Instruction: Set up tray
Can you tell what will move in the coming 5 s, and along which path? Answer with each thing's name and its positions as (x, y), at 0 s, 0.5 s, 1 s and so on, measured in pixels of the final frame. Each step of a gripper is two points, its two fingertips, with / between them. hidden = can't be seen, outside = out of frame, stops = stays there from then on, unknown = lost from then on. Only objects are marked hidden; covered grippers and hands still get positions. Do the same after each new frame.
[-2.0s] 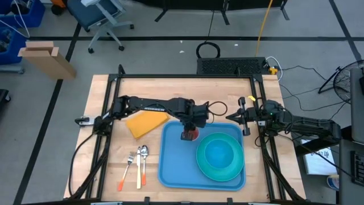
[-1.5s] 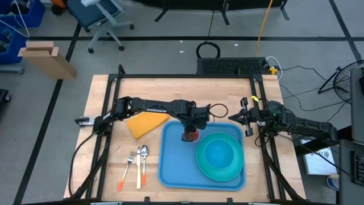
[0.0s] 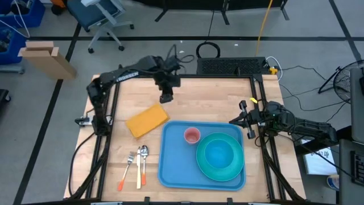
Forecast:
yellow napkin: (147, 121) (147, 121) (147, 121) (147, 121) (147, 121) (147, 121) (148, 120) (151, 116) (159, 104) (166, 109) (172, 128)
robot's left gripper: (173, 95)/(173, 100) (162, 96)/(162, 96) (157, 96)/(159, 102) (156, 98)/(159, 107) (154, 100)/(157, 108) (156, 101)/(159, 109) (159, 106)/(159, 109) (161, 105)/(161, 105) (163, 90)/(163, 90) (168, 95)/(168, 96) (168, 118)/(168, 118)

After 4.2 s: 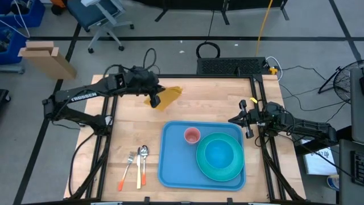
yellow napkin: (163, 97) (168, 117) (174, 137) (178, 158) (176, 163) (173, 160) (173, 157) stops
robot's left gripper: (165, 88)/(165, 88) (168, 104)/(169, 104) (170, 129)/(170, 130) (180, 154)/(180, 155) (172, 154)/(173, 155) (171, 147)/(171, 147) (172, 139)/(172, 140) (170, 136)/(173, 138) (170, 131)/(174, 138) (172, 145)/(173, 147) (172, 144)/(172, 144)

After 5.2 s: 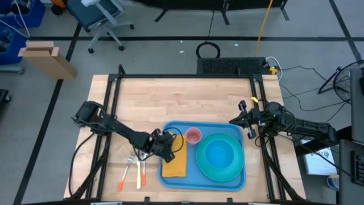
orange-handled spoon: (144, 165) (144, 165) (144, 165) (144, 165) (144, 165) (144, 165) (144, 165) (144, 165) (144, 165) (144, 164) (151, 161)
cream-handled knife: (139, 168) (139, 168) (139, 168) (139, 168) (139, 168) (139, 168) (139, 168) (139, 168) (139, 168) (134, 167) (130, 167)
robot's left gripper: (172, 145)/(172, 145) (172, 143)/(172, 144) (152, 160)/(152, 160) (145, 161)/(147, 162) (142, 157)/(149, 161) (145, 160)/(149, 163) (149, 163)/(154, 166) (145, 158)/(149, 160) (142, 162)/(146, 164) (144, 162)/(146, 164) (147, 159)/(147, 159)

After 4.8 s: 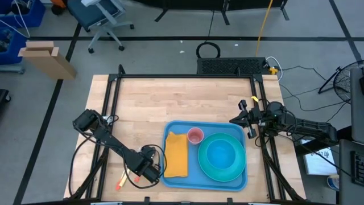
orange-handled spoon: (144, 164) (160, 157) (172, 154) (178, 155) stops
robot's left gripper: (145, 163)/(146, 163) (153, 153)/(153, 153) (178, 152)/(179, 152) (181, 153)/(181, 153) (182, 153)/(182, 153) (181, 152)/(184, 153) (170, 155)/(174, 158) (132, 168)/(136, 171) (123, 168)/(130, 173) (120, 168)/(127, 174) (128, 168)/(133, 173)

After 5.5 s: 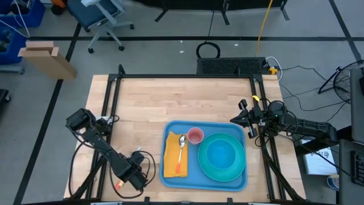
cream-handled knife: (130, 167) (130, 167) (131, 169) (144, 163) (164, 154) (175, 152) stops
robot's left gripper: (128, 167)/(133, 172) (127, 169)/(133, 173) (132, 173)/(134, 174) (137, 170)/(138, 171) (170, 151)/(171, 152) (180, 157)/(181, 157) (172, 158)/(174, 159) (174, 157)/(175, 157) (174, 158)/(178, 159) (171, 160)/(174, 161) (169, 166)/(169, 166)

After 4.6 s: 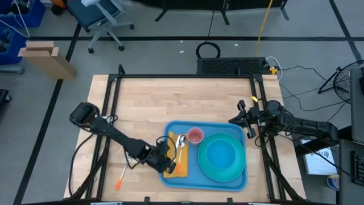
orange-handled fork: (124, 171) (124, 171) (124, 171) (124, 171) (124, 171) (124, 171) (124, 171) (124, 172) (138, 167) (161, 158) (175, 153)
robot's left gripper: (170, 162)/(172, 163) (169, 167)/(169, 167) (171, 170)/(171, 170) (168, 170)/(168, 170) (134, 169)/(134, 169) (121, 169)/(124, 170) (118, 168)/(128, 173) (125, 172)/(128, 174) (132, 167)/(133, 167) (167, 155)/(168, 155) (176, 154)/(176, 154)

